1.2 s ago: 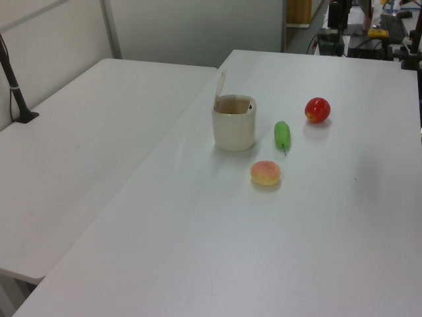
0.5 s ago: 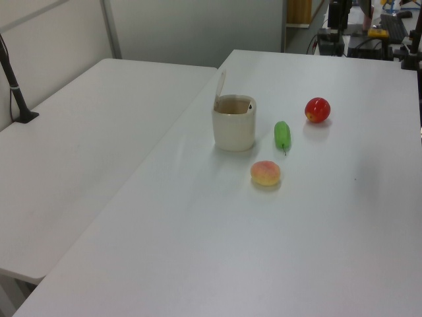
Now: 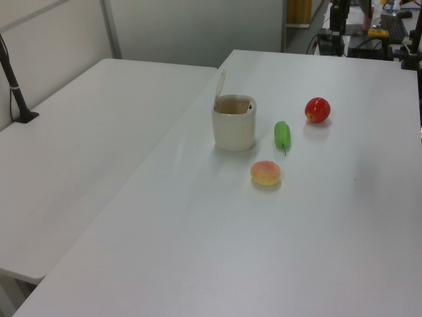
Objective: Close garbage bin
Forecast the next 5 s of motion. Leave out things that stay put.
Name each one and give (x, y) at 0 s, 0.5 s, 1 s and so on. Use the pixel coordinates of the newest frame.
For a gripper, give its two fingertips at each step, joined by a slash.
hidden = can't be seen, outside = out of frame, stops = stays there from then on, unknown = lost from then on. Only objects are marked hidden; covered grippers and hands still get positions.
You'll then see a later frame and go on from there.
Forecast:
white garbage bin lid: (220, 89) (220, 89) (220, 89) (220, 89) (220, 89) (220, 89) (220, 89) (223, 91) (228, 97) (232, 102) (233, 104)
gripper: (341, 33)/(336, 43) (339, 41)/(339, 41) (315, 42)/(314, 42) (270, 40)/(270, 40) (232, 40)/(232, 40) (214, 60)/(214, 60) (214, 65)/(214, 65) (221, 76)/(221, 76) (236, 88)/(236, 88) (244, 94)/(244, 95) (246, 102)/(245, 102)

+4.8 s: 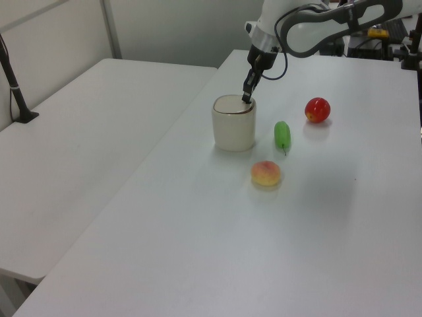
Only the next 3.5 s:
gripper: (246, 100)/(246, 100) (246, 103)/(245, 103) (246, 104)/(246, 104) (246, 104)/(246, 104) (249, 95)/(249, 96) (282, 73)/(282, 73) (318, 54)/(318, 55) (327, 46)/(323, 55)

